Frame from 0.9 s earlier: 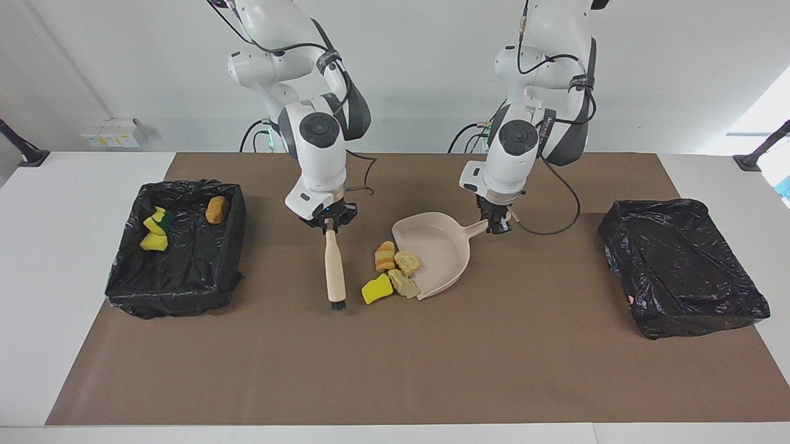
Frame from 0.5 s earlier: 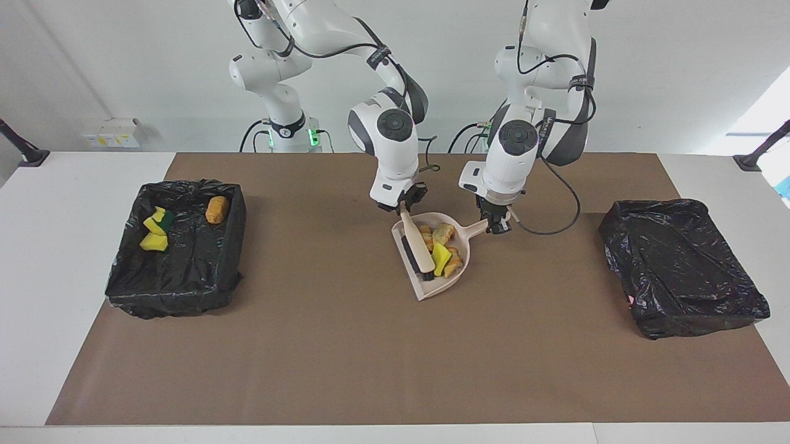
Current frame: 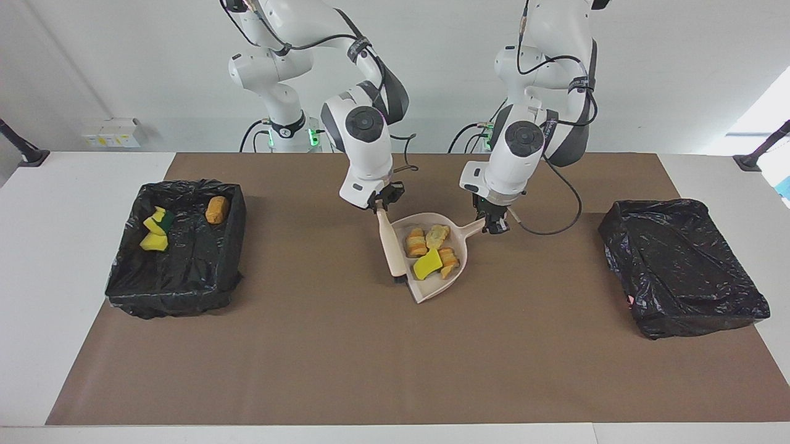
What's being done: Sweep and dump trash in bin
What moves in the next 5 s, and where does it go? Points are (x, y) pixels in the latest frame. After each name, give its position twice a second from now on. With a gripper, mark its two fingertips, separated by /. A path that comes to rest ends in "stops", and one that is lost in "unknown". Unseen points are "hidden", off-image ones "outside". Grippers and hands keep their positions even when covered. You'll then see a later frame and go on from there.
beige hand brush: (390, 244) (366, 227) (393, 203) (418, 189) (436, 184) stops
pale pink dustpan: (433, 254) (436, 261) (484, 265) (534, 266) (669, 234) (720, 224) (727, 227) (738, 221) (739, 230) (674, 243) (574, 260)
yellow and green sponge: (427, 264) (436, 272) (488, 276) (541, 277) (678, 247) (711, 241) (675, 257) (666, 274) stops
striped croissant: (417, 243) (421, 250) (467, 255) (514, 257) (645, 229) (680, 223) (651, 236) (649, 226) (649, 229) hidden (649, 229)
pale bread piece: (437, 236) (443, 242) (488, 245) (535, 245) (666, 215) (702, 208) (678, 220) (649, 241) stops
golden croissant: (447, 261) (456, 269) (507, 273) (559, 274) (696, 242) (731, 235) (697, 250) (684, 259) (683, 260) hidden (683, 260)
robot's left gripper: (480, 222)/(485, 231) (483, 226)/(490, 235) (531, 225)/(540, 234) (618, 216)/(629, 225) (729, 186)/(742, 194) (784, 168)/outside outside outside outside (711, 174)/(728, 179) (568, 190)/(583, 193)
robot's right gripper: (376, 211)/(385, 209) (353, 195)/(363, 194) (383, 171)/(392, 170) (425, 157)/(433, 157) (432, 163)/(440, 163) (415, 161)/(445, 161) (372, 163)/(407, 159) (293, 176)/(332, 168) (222, 180)/(267, 174) (157, 172)/(203, 174) (152, 146)/(198, 147)

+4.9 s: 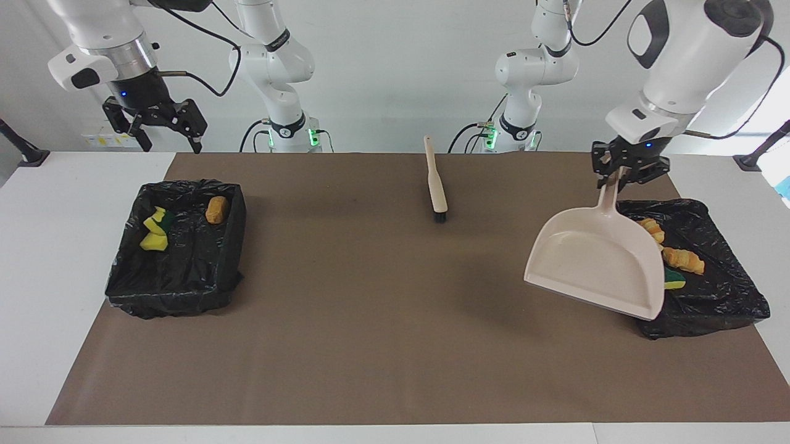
pale pink dustpan: (597, 255) (503, 275) (451, 289) (435, 294) stops
robot's left gripper: (599, 186)/(614, 190) (492, 210)/(505, 212) (440, 236)/(452, 238) (435, 237)/(446, 239) (432, 239)/(443, 240) (423, 241)/(442, 242) (455, 232)/(490, 233) (535, 202)/(572, 206) (573, 183)/(613, 187) (587, 184)/(630, 188) (594, 169)/(638, 174)

